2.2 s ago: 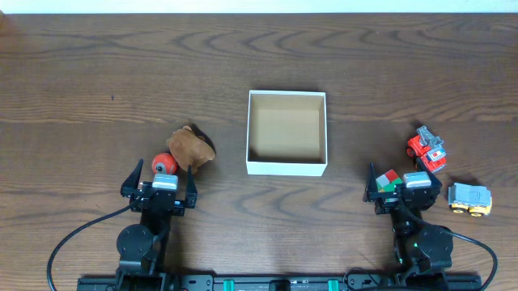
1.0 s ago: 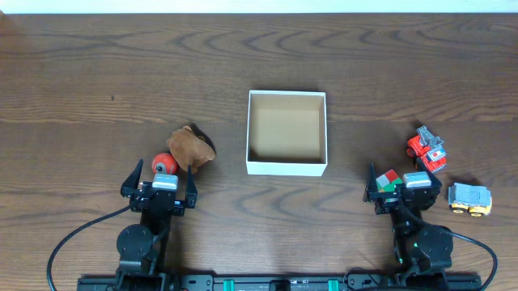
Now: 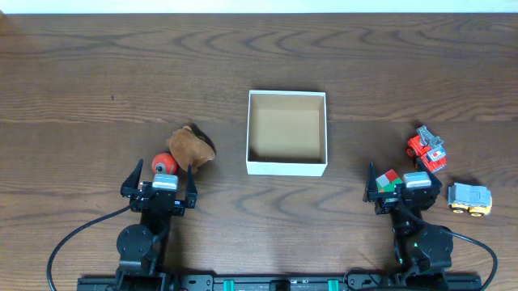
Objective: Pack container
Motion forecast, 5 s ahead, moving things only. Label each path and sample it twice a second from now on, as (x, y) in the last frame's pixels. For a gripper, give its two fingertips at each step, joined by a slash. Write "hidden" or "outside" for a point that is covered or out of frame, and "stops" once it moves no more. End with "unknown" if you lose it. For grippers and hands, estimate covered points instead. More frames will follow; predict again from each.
robot's left gripper: (143, 161)/(187, 167) (143, 161)/(187, 167) (143, 161)/(187, 167) (143, 161)/(187, 167) (143, 161)/(187, 167) (143, 161)/(187, 167) (143, 162)/(187, 167) (138, 153)/(183, 154) (137, 161)/(183, 160) stops
robot's right gripper: (371, 164)/(416, 160) (372, 164)/(416, 160) (372, 164)/(416, 160) (372, 164)/(416, 160) (371, 164)/(416, 160) (372, 164)/(416, 160) (370, 165)/(411, 163) (375, 153)/(420, 151) (406, 141)/(455, 147) (434, 125)/(478, 128) (425, 138)/(460, 128)

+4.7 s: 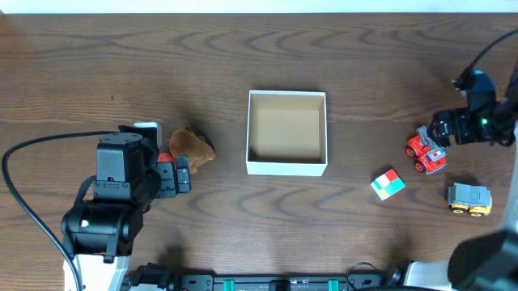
red toy fire truck: (427, 150) (427, 150) (427, 150) (426, 150) (425, 151) (424, 151) (423, 148) (421, 142) (407, 129) (377, 103) (346, 78)
robot's left gripper: (139, 163)/(184, 162) (139, 161)/(184, 160) (139, 158)/(184, 157) (139, 156)/(184, 155) (139, 155)/(184, 155) (139, 155)/(184, 155) (139, 155)/(184, 155) (139, 155)/(184, 155) (139, 156)/(184, 155) (141, 154)/(186, 153) (141, 150)/(186, 149)
robot's right gripper: (429, 132)/(470, 127) (424, 141)/(458, 129) (417, 148)/(447, 137) (411, 154)/(440, 145) (413, 155)/(435, 151) (415, 154)/(433, 152) (415, 148)/(433, 148) (410, 144)/(428, 144) (413, 133)/(433, 134) (419, 108)/(443, 110) (341, 90)/(365, 89)

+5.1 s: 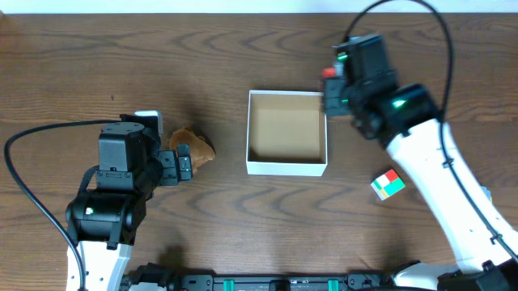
red toy fire truck: (340, 73) hidden (295, 122) (302, 121) (300, 122) stops
robot's right gripper: (322, 88)/(346, 86) (284, 107)/(306, 109) (282, 120)/(303, 124) (293, 120)/(313, 124) (291, 125)/(310, 129) (289, 119)/(309, 122) (288, 117)/(314, 122) (284, 105)/(320, 108) (396, 91)/(438, 116) (491, 140)/(496, 187) (479, 170)/(478, 210)

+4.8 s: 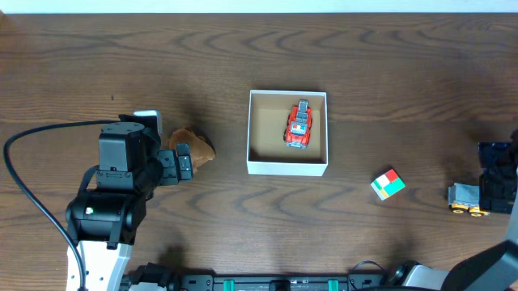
gray and yellow toy dump truck: (469, 199) (469, 199) (469, 199) (469, 199) (471, 197) (467, 191) (420, 152) (346, 115) (283, 87) hidden hidden
robot's right gripper: (485, 166)/(485, 207) (469, 175)/(470, 213) (466, 177)/(468, 212) (464, 183)/(466, 209) (466, 186)/(468, 203) (463, 185)/(469, 201) (411, 148)/(426, 160) (324, 99)/(344, 101) (270, 114)/(289, 115) (265, 127)/(283, 129) (278, 122)/(295, 126)

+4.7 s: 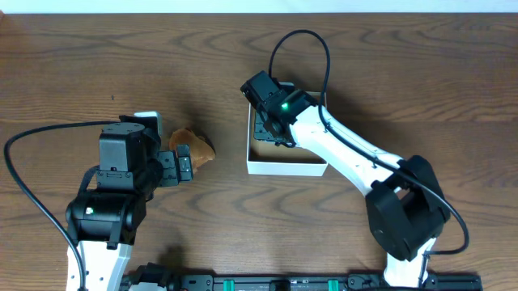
robot's left gripper: (141, 152)/(186, 150) (141, 153)/(186, 151) (141, 153)/(186, 151) (141, 153)/(186, 151) (141, 153)/(186, 151) (141, 153)/(186, 151) (141, 156)/(186, 154) (123, 173)/(164, 161) (130, 171)/(167, 158) (136, 169)/(172, 156) (143, 170)/(170, 160)
robot's right gripper: (266, 128)/(284, 130) (283, 121)/(300, 124) (281, 121)/(300, 125) (278, 122)/(299, 127) (281, 122)/(299, 126) (284, 117)/(304, 120) (327, 89)/(358, 97) (427, 113)/(460, 138) (417, 124)/(451, 146) stops

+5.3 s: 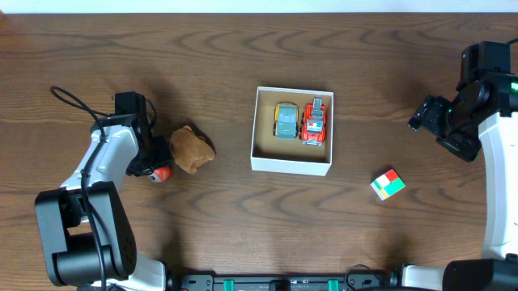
red ball with gray markings: (159, 170) (159, 170) hidden hidden hidden hidden hidden hidden (268, 103) stops
robot's left gripper: (150, 167)/(163, 162) (150, 166)/(161, 162) (177, 94)/(190, 95) (257, 89)/(266, 95) (265, 91)/(273, 96) (260, 89)/(280, 103) (259, 89)/(280, 104) (266, 87)/(273, 92) (265, 98)/(266, 99) (267, 97)/(268, 98) (268, 106)/(268, 107)

